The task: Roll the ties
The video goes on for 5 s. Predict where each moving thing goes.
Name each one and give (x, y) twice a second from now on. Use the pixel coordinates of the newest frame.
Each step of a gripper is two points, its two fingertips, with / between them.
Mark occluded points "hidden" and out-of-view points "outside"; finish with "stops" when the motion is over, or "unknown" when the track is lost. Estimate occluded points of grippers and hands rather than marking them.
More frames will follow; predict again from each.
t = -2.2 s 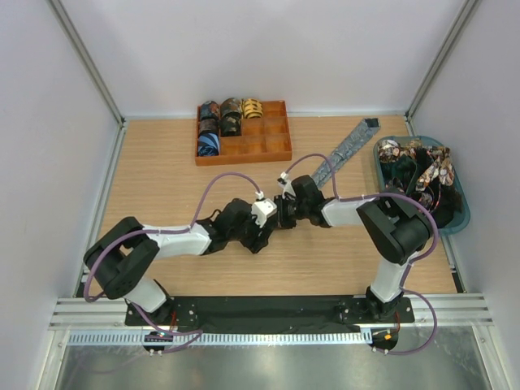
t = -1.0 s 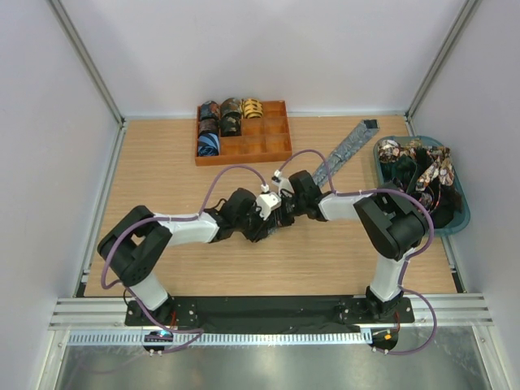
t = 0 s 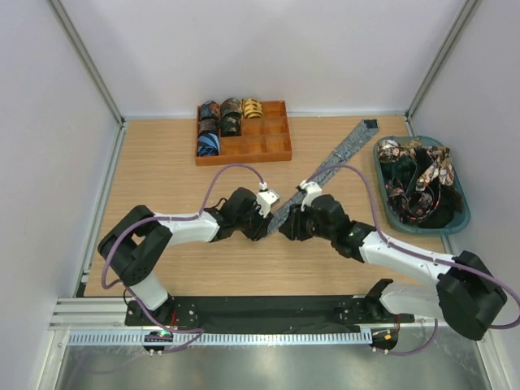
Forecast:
robot's left gripper: (261, 227)/(266, 232) (259, 227)/(265, 232) (258, 228)/(265, 233) (256, 231)/(263, 235) (255, 234)/(261, 238) (251, 229)/(264, 237) (248, 196)/(266, 204) (218, 188)/(244, 190) (197, 193)/(223, 186) (230, 203)/(253, 212) (250, 215)/(267, 234)
robot's right gripper: (279, 229)/(286, 227) (254, 264)/(261, 255) (238, 259)/(242, 247) (249, 244)/(251, 231) (253, 242)/(254, 235) (256, 239)/(257, 237) (254, 242)/(255, 240) (252, 245)/(254, 242) (255, 240)/(257, 238) (261, 232)/(263, 231) (264, 231)/(266, 230)

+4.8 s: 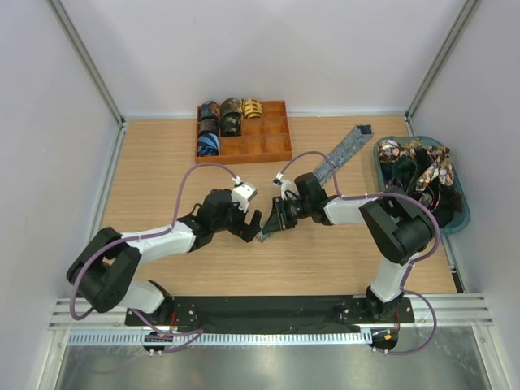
robot's left gripper: (240, 213)/(260, 228) (256, 217)/(271, 238) (263, 223)/(272, 237) (266, 226)/(272, 236) (267, 226)/(272, 235) (264, 222)/(276, 240) (265, 221)/(275, 237) (268, 226)/(273, 235) (269, 227)/(272, 234) (271, 226)/(275, 232) (275, 223)/(279, 228)
robot's right gripper: (263, 231)/(265, 231) (265, 230)/(267, 230) (266, 230)/(268, 230) (268, 229)/(269, 229) (267, 229)/(269, 229) (268, 229)/(269, 229) (272, 230)/(273, 230) (271, 230)/(272, 230) (270, 228)/(273, 228) (280, 213)/(285, 214) (305, 212)/(312, 213)

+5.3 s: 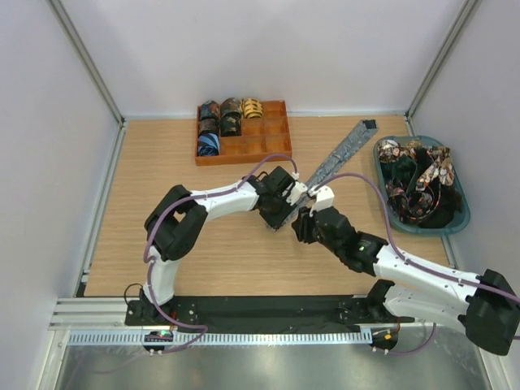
blue-grey patterned tie: (327, 169) (324, 171) (322, 174) (322, 175) stops
robot's left gripper: (274, 223)/(278, 227) (269, 228)/(273, 232) (266, 232)/(270, 236) (266, 234)/(269, 237) (263, 232)/(272, 240) (255, 204)/(269, 213) (217, 186)/(244, 190) (196, 189)/(221, 181) (226, 198)/(249, 205) (254, 211)/(270, 232) (259, 218)/(273, 238)
robot's right gripper: (292, 224)/(300, 221) (255, 252)/(262, 242) (254, 245)/(258, 232) (260, 238)/(262, 229) (262, 235)/(263, 233) (262, 237)/(263, 235) (260, 238)/(262, 236) (261, 235)/(263, 233) (262, 228)/(263, 228) (264, 226)/(265, 226) (266, 225)/(267, 225)

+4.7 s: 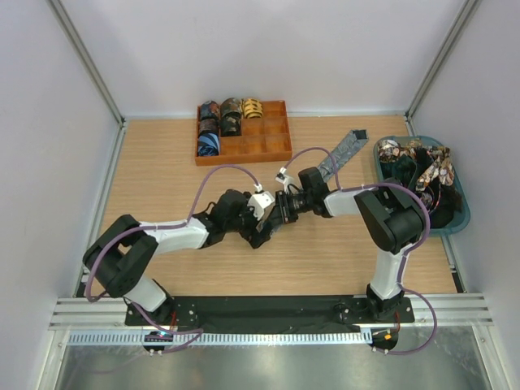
robot's left gripper: (255, 217)/(270, 237) (262, 221)/(274, 239) (267, 226)/(271, 233) (267, 225)/(272, 232) (265, 220)/(275, 234) (265, 220)/(274, 232) (266, 221)/(271, 229) (266, 221)/(271, 227) (266, 221)/(271, 227) stops
robot's right gripper: (265, 225)/(266, 225) (266, 225)/(267, 225) (267, 225)/(268, 225) (268, 224)/(272, 224) (271, 224)/(271, 224) (269, 222)/(269, 222) (269, 221)/(270, 222) (276, 213)/(280, 214) (299, 200)/(305, 201) (276, 238)/(284, 232) (246, 248)/(254, 235)

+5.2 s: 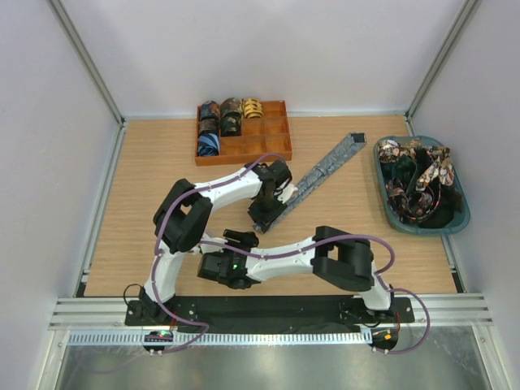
robot's left gripper: (260, 227)/(266, 232) (258, 230)/(264, 234) (257, 230)/(263, 235) (255, 228)/(265, 236) (257, 184)/(276, 198) (209, 174)/(239, 175) (202, 182)/(231, 179) (234, 198)/(258, 210) (255, 216)/(270, 237) (260, 222)/(274, 243) (264, 225)/(272, 235)
robot's right gripper: (246, 246)/(252, 232) (252, 236)/(256, 223) (255, 233)/(257, 226) (256, 232)/(258, 227) (258, 236)/(260, 231) (256, 236)/(260, 232) (260, 231)/(263, 229) (263, 227)/(265, 227) (264, 225)/(266, 226) stops

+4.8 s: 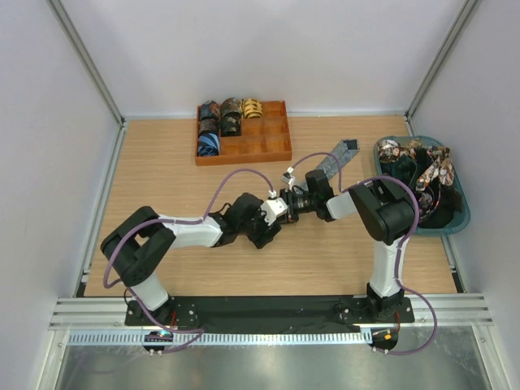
robot's left gripper: (263, 224)/(272, 239) (265, 226)/(271, 234) (264, 222)/(274, 238) (272, 221)/(279, 232) (272, 223)/(277, 231) (273, 223)/(278, 230) (277, 219)/(282, 225) (276, 220)/(281, 226) (275, 222)/(280, 227) (273, 224)/(278, 229) (271, 225)/(277, 231)
robot's right gripper: (265, 223)/(267, 223) (265, 223)/(269, 225) (268, 225)/(271, 226) (268, 224)/(270, 225) (269, 222)/(274, 223) (291, 204)/(297, 206) (290, 227)/(299, 224) (252, 253)/(260, 243) (249, 245)/(256, 229) (262, 235)/(266, 220) (269, 229)/(270, 219)

